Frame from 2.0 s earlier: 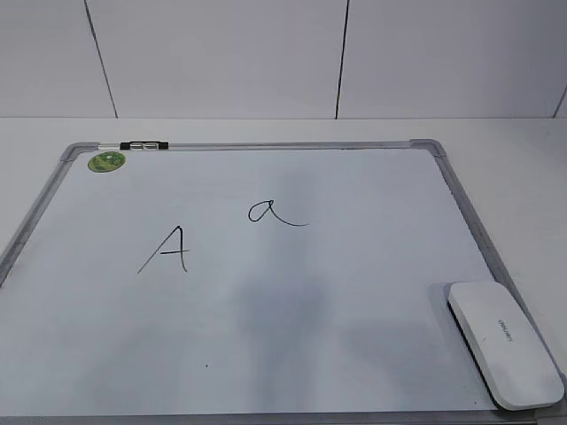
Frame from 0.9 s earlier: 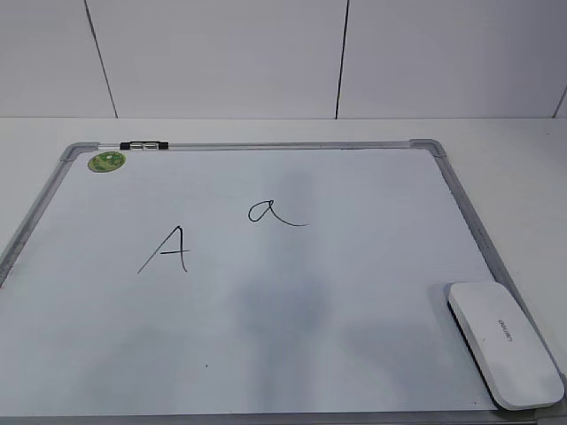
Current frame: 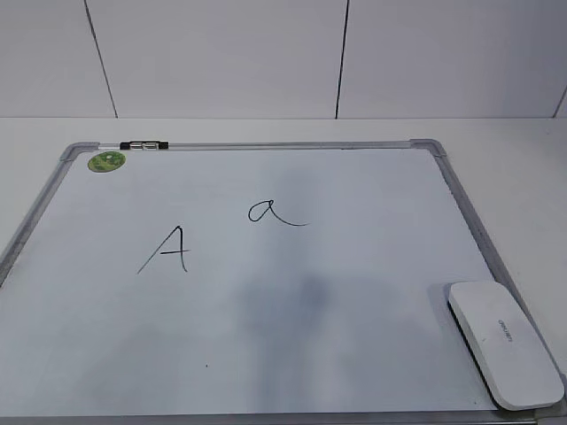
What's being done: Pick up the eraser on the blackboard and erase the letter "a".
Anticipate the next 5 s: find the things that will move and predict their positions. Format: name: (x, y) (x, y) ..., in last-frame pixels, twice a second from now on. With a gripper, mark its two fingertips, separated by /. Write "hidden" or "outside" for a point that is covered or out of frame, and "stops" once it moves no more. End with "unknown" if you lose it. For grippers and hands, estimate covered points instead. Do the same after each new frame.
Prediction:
right gripper: outside outside outside outside (545, 346)/(565, 338) (511, 341)/(565, 333) (491, 339)/(561, 330) (478, 344)/(547, 333) (472, 343)/(541, 332) (470, 339)/(539, 330) (470, 339)/(540, 332)

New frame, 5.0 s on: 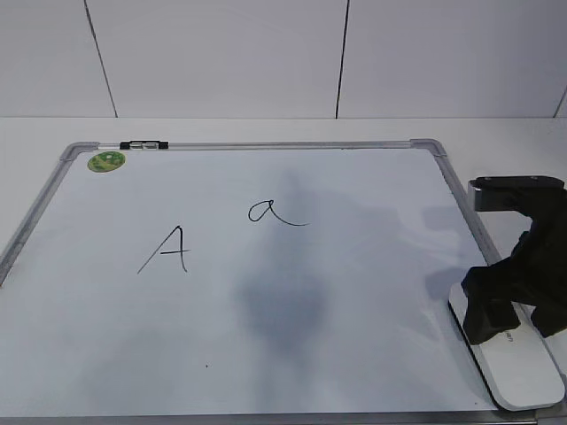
white board eraser: (504, 344) (504, 344) (504, 344) (504, 344) (504, 344) (504, 344) (520, 331) (540, 316) (546, 319) stops
right gripper: (470, 339)/(540, 332) (469, 343)/(540, 335) (467, 351)/(542, 341) (465, 346)/(539, 336) (465, 346)/(539, 335) (465, 345)/(539, 335) (481, 333)/(550, 322) (501, 317)/(565, 306) (507, 319)/(565, 308) stops

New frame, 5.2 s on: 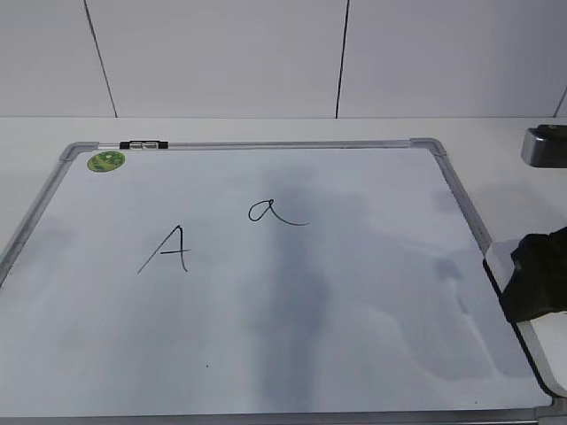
white board eraser: (545, 316) (545, 316) (545, 316) (545, 316) (545, 315) (545, 315) (544, 314) (535, 306) (450, 236) (377, 207) (324, 194)
left gripper: outside outside (11, 251)/(4, 253) (6, 248)/(1, 251) (7, 250)/(2, 254) (9, 254)/(3, 257) (11, 261)/(4, 266) stops
right gripper: (506, 317)/(565, 306) (506, 317)/(565, 306) (506, 317)/(565, 306) (505, 316)/(565, 306) (505, 316)/(565, 305) (505, 316)/(565, 305) (505, 315)/(565, 304) (497, 308)/(564, 297) (412, 239)/(483, 217) (347, 211)/(404, 189) (298, 197)/(347, 178)

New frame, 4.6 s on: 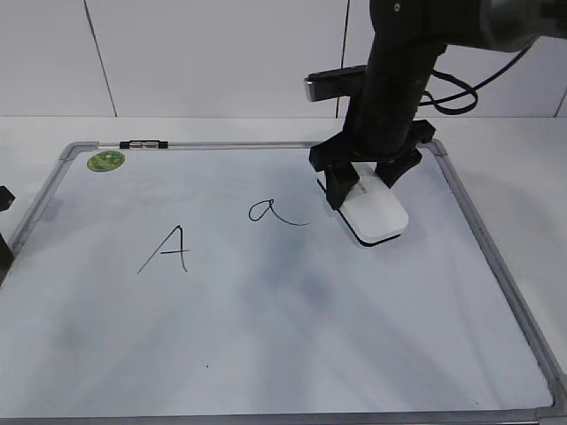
white board eraser: (362, 202) (315, 193) (294, 205) (237, 231) (272, 214) (304, 197) (265, 194) (240, 170) (337, 188) (438, 217) (472, 222)
right gripper: (334, 205)/(388, 184) (290, 196)/(338, 178) (270, 212)/(317, 189) (212, 237)/(258, 208) (248, 218)/(294, 194) (280, 201)/(326, 180) (240, 199)/(288, 172) (212, 177)/(266, 146) (305, 195)/(362, 162) (404, 218)/(467, 197) (440, 218)/(503, 211)

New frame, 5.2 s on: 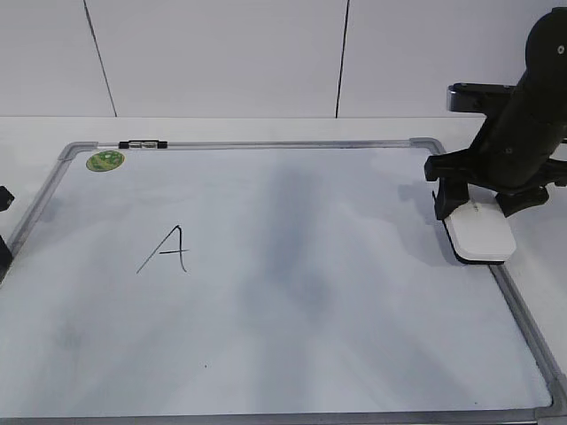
white board eraser: (473, 221) (475, 221) (468, 225) (462, 228) stops
right gripper: (441, 216)/(504, 212) (443, 215)/(506, 212) (437, 220)/(498, 217) (432, 221)/(492, 219) (431, 213)/(491, 213) (439, 204)/(500, 204) (473, 188)/(537, 184) (516, 169)/(565, 163) outside outside outside

